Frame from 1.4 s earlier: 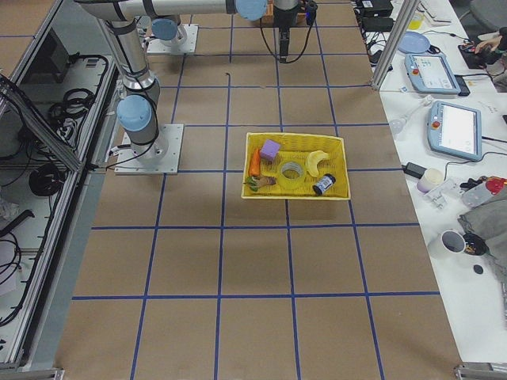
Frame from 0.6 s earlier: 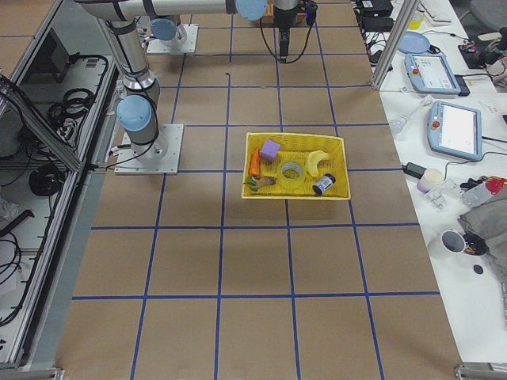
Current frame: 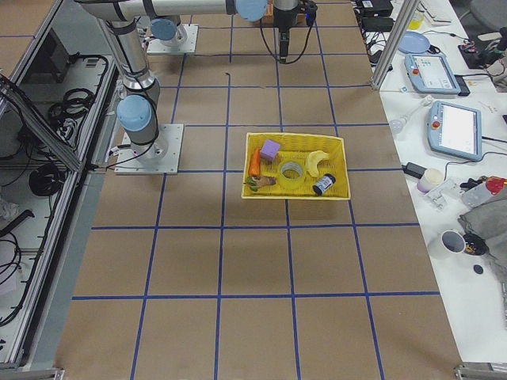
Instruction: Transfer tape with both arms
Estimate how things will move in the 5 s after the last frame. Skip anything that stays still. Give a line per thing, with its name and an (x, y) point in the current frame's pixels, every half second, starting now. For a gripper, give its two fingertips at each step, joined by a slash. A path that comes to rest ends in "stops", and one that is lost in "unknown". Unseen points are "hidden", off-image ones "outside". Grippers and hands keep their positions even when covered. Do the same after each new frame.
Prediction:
robot's right gripper: (283, 47)/(283, 63) (283, 47)/(283, 63) (283, 47)/(283, 63) (284, 47)/(284, 63) (288, 46)/(287, 62) (290, 51)/(290, 66) (292, 60)/(295, 75) (289, 86)/(293, 102) (293, 129)/(301, 147) (295, 160)/(309, 176) (292, 173)/(305, 187)

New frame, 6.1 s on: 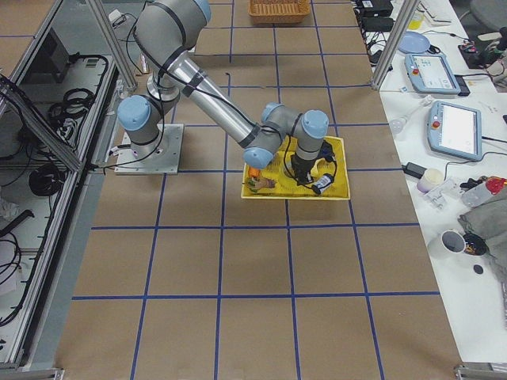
yellow tape roll: (291, 175) (299, 151) (301, 108) (295, 87) (286, 76) (283, 79) stops
robot's left gripper: outside outside outside outside outside outside outside outside outside/(277, 9) (282, 31)/(283, 40) (280, 57)/(281, 67)
robot's right gripper: (296, 180)/(298, 185) (306, 158)/(308, 162) (309, 110)/(311, 114) (298, 85)/(298, 88) (286, 79)/(287, 82) (282, 83)/(282, 86) (281, 83)/(281, 89) (288, 61)/(289, 75) (281, 45)/(281, 60) (271, 42)/(270, 58) (270, 40)/(269, 57)

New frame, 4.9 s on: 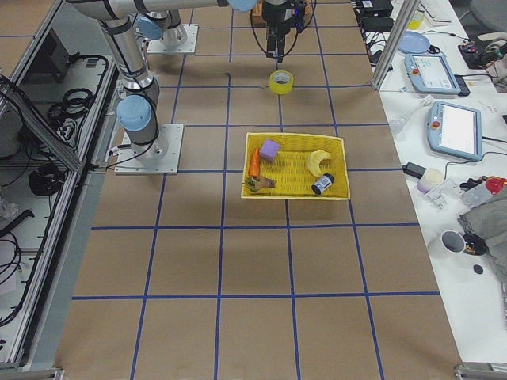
yellow tape roll: (281, 82) (281, 82) (281, 82) (284, 70) (290, 45) hidden hidden hidden hidden hidden hidden
robot's left gripper: (281, 52)/(281, 61) (281, 66)/(281, 77) (283, 71)/(283, 79) (284, 69)/(284, 71) (291, 38)/(291, 41) (291, 10)/(291, 12) outside outside outside/(275, 3) outside outside

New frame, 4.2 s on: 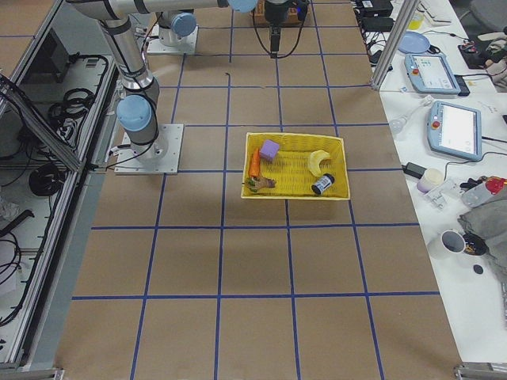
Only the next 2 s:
robot's left gripper: outside outside outside outside outside/(272, 5)

